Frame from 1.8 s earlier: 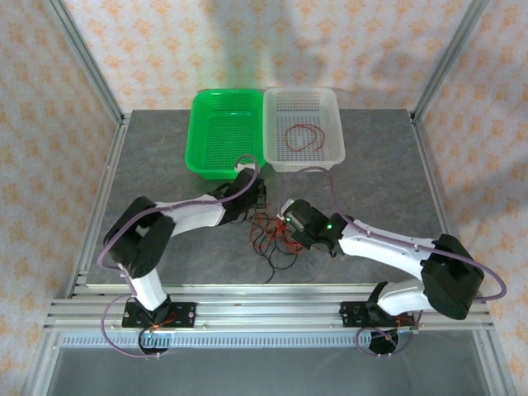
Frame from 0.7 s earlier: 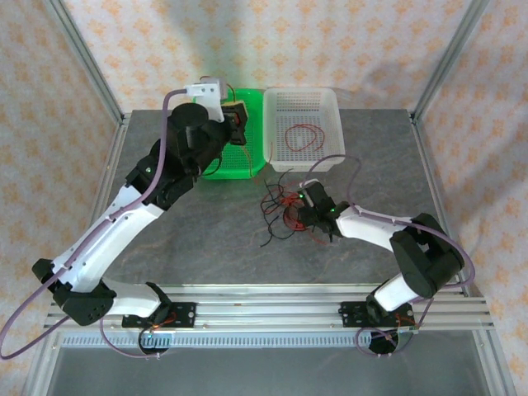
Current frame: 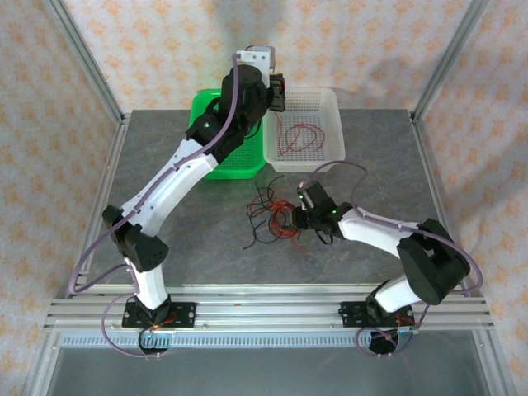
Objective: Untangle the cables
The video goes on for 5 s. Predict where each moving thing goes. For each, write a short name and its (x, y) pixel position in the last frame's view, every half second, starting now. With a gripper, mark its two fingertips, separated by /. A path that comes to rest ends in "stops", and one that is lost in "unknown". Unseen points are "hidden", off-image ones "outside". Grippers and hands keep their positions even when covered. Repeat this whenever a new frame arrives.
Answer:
red cable: (280, 116) (294, 120) (303, 134) stops
black cable: (266, 202) (269, 203) (269, 203) (269, 203) (269, 203) (269, 203) (271, 204) (273, 205) (278, 205) (278, 208) (279, 210)
black cable: (260, 224) (262, 225) (262, 225) (262, 225) (262, 225) (262, 225) (263, 226) (262, 226) (254, 226) (251, 224) (247, 222)
red cable: (276, 215) (278, 216) (278, 216) (278, 216) (278, 216) (278, 216) (280, 217) (282, 219) (279, 220) (271, 221) (263, 222)
red cable: (286, 224) (287, 226) (287, 226) (287, 226) (287, 226) (287, 226) (288, 226) (288, 227) (281, 226) (273, 227) (264, 228)
left gripper: (267, 75)/(271, 76) (286, 82)/(290, 82) (299, 114)/(303, 115) (297, 129)/(308, 133) (288, 121)/(303, 127) (262, 182)/(278, 189) (268, 207)/(277, 212) (276, 215)/(280, 219) (264, 216)/(267, 218) (256, 214)/(259, 217) (248, 212)/(251, 215)
right gripper: (295, 216)/(296, 212) (290, 218)/(293, 205) (302, 215)/(309, 200) (307, 211)/(317, 197) (303, 212)/(311, 198) (295, 217)/(299, 202) (293, 218)/(297, 205) (296, 217)/(299, 208) (307, 211)/(309, 207) (307, 195)/(309, 191) (307, 179)/(309, 175)

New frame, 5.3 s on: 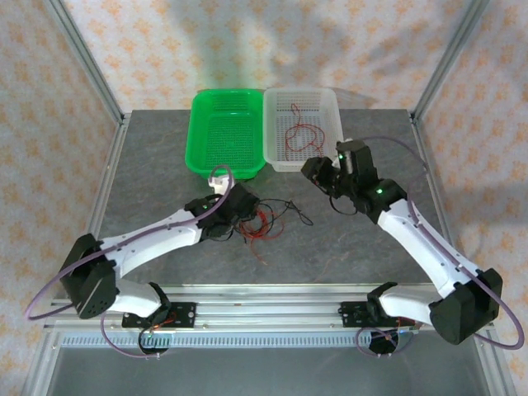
black cable: (279, 212) (279, 212) (279, 213) (279, 213) (279, 213) (279, 213) (279, 213) (278, 214) (284, 202) (289, 193) (295, 179)
black cable: (245, 221) (245, 221) (245, 220) (245, 220) (245, 220) (245, 220) (245, 220) (245, 220) (262, 216) (268, 214) (267, 214)
red cable: (258, 222) (258, 222) (258, 222) (258, 222) (258, 222) (258, 222) (258, 222) (258, 223) (270, 217) stops
red cable: (259, 229) (259, 229) (259, 229) (259, 229) (259, 229) (259, 229) (259, 229) (259, 229) (281, 222) (289, 219) (288, 219)
black cable: (261, 217) (261, 217) (261, 217) (261, 217) (261, 217) (261, 217) (261, 217) (261, 218) (274, 212) (279, 209) (277, 206)
left gripper: (243, 211)/(247, 214) (243, 208)/(246, 210) (242, 205)/(245, 207) (233, 191)/(252, 202) (249, 188)/(268, 197) (284, 190)/(298, 201) (286, 200)/(296, 207) (288, 205)/(291, 207) (288, 187)/(291, 189) (289, 174)/(292, 176) (292, 157)/(295, 159)
right gripper: (307, 169)/(309, 166) (306, 159)/(308, 156) (304, 148)/(307, 145) (311, 178)/(314, 172) (325, 194)/(340, 187) (327, 207)/(343, 199) (327, 207)/(342, 199) (327, 207)/(342, 199) (309, 206)/(324, 199) (294, 210)/(308, 204) (287, 220)/(295, 212)

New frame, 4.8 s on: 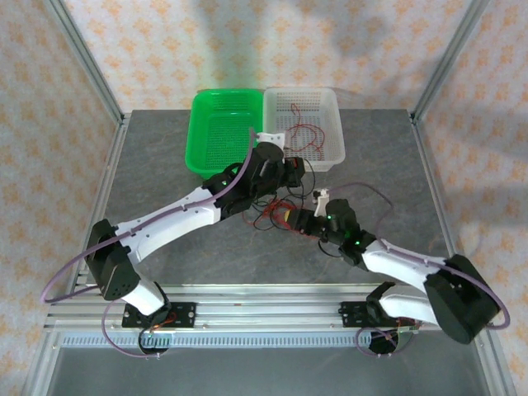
black cable: (295, 182) (296, 173) (263, 140) (254, 124) (231, 90) (203, 54) hidden (233, 141) (230, 146) stops
black cable: (268, 212) (265, 218) (263, 219) (265, 222) (266, 224) (268, 225) stops
red cable: (271, 214) (270, 213) (271, 213) (274, 215) (277, 217) (280, 219) (285, 222) stops
red cable: (288, 219) (288, 219) (288, 219) (292, 221) (295, 223) (298, 226) (308, 230) stops
black cable: (278, 207) (276, 205) (273, 206) (278, 209) (283, 212) (290, 214) (295, 219) stops
left gripper: (291, 163)/(295, 165) (292, 148)/(295, 149) (250, 94)/(253, 95) (228, 58)/(232, 58) (202, 27)/(206, 26) (198, 26)/(202, 26) (221, 59)/(224, 59) (232, 114)/(235, 115) (232, 130)/(236, 131) (223, 113)/(243, 118) (217, 95)/(241, 99)
right gripper: (286, 217)/(297, 208) (287, 224)/(291, 217) (290, 222)/(292, 219) (296, 225)/(298, 222) (301, 227)/(302, 224) (304, 228)/(307, 224) (310, 225)/(317, 217) (314, 214)/(328, 206) (311, 206)/(326, 199) stops

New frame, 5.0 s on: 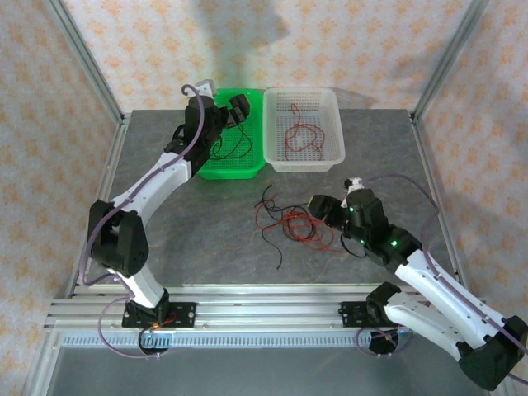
black cable: (271, 227) (271, 227) (271, 227) (269, 223) (264, 192) (263, 179) (263, 163) (263, 145) (262, 123) (252, 107) (240, 116)
red cable: (285, 222) (285, 222) (285, 222) (285, 221) (272, 214) (268, 216) (266, 218) stops
red cable: (310, 232) (310, 232) (310, 232) (309, 231) (283, 222) (275, 221) (273, 222) stops
black cable: (295, 219) (295, 219) (295, 219) (295, 220) (276, 213) (267, 212) (263, 211) (260, 211) stops
left gripper: (217, 95)/(241, 99) (205, 134)/(235, 131) (201, 168)/(230, 165) (202, 179)/(231, 178) (227, 195)/(253, 198) (246, 196)/(267, 198) (247, 205)/(261, 207) (244, 217)/(252, 219) (242, 224)/(246, 227) (233, 201)/(255, 202) (222, 196)/(250, 200)
right gripper: (309, 204)/(324, 197) (285, 210)/(295, 198) (276, 212)/(280, 203) (275, 201)/(277, 197) (275, 177)/(276, 173) (271, 171)/(273, 167) (276, 155)/(277, 151) (282, 136)/(284, 131) (284, 112)/(285, 107) (266, 97)/(267, 93) (248, 99)/(249, 95)

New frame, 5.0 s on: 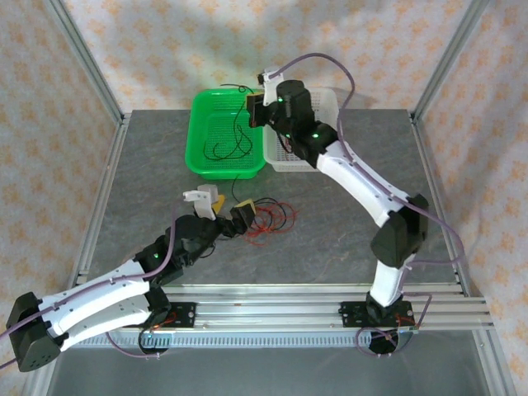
black cable: (240, 116) (229, 128) stops
red cable: (264, 219) (264, 219) (263, 219) (263, 219) (262, 219) (262, 219) (262, 219) (260, 218) (255, 214) stops
red cable: (270, 223) (270, 223) (270, 223) (270, 223) (270, 223) (270, 223) (270, 223) (269, 223) (264, 224) (256, 224) (258, 224)
left gripper: (222, 196)/(250, 200) (214, 197)/(242, 201) (204, 199)/(231, 199) (194, 201)/(220, 197) (201, 209)/(225, 208) (219, 214)/(237, 218) (232, 214)/(243, 219) (239, 214)/(242, 215) (238, 200)/(242, 202) (241, 200)/(245, 201) (244, 196)/(247, 197)
right gripper: (248, 99)/(249, 95) (232, 115)/(233, 111) (231, 126)/(233, 118) (230, 138)/(233, 126) (241, 158)/(245, 145) (259, 182)/(263, 169) (269, 196)/(274, 182) (269, 201)/(273, 187) (257, 206)/(262, 193) (250, 208)/(255, 196) (247, 218)/(254, 207)

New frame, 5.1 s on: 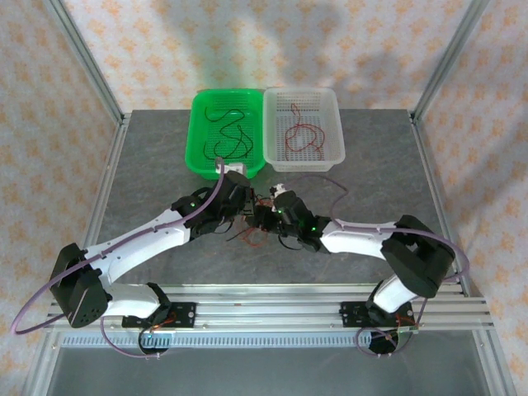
red cable: (254, 210) (252, 196) (247, 179) (242, 163) (257, 145) (280, 131) (296, 129) (300, 134) (297, 142) stops
red cable: (258, 224) (259, 224) (269, 225) (283, 226) (288, 228) (292, 229) stops
black cable: (255, 213) (258, 213) (267, 212) (280, 211) (286, 214) (289, 217) (291, 220) stops
left gripper: (244, 195)/(248, 196) (239, 181)/(243, 183) (233, 169)/(236, 171) (227, 158)/(230, 159) (242, 138)/(245, 140) (268, 118)/(271, 120) (290, 109)/(294, 111) (299, 124)/(302, 125) (298, 139)/(305, 144) (299, 117)/(318, 125) (283, 97)/(306, 102)
right gripper: (246, 220)/(253, 210) (255, 220)/(259, 215) (271, 222)/(273, 218) (288, 225)/(290, 221) (287, 225)/(290, 220) (288, 227)/(295, 218) (296, 230)/(306, 218) (299, 232)/(311, 219) (298, 233)/(309, 220) (297, 230)/(309, 218) (293, 234)/(303, 221)

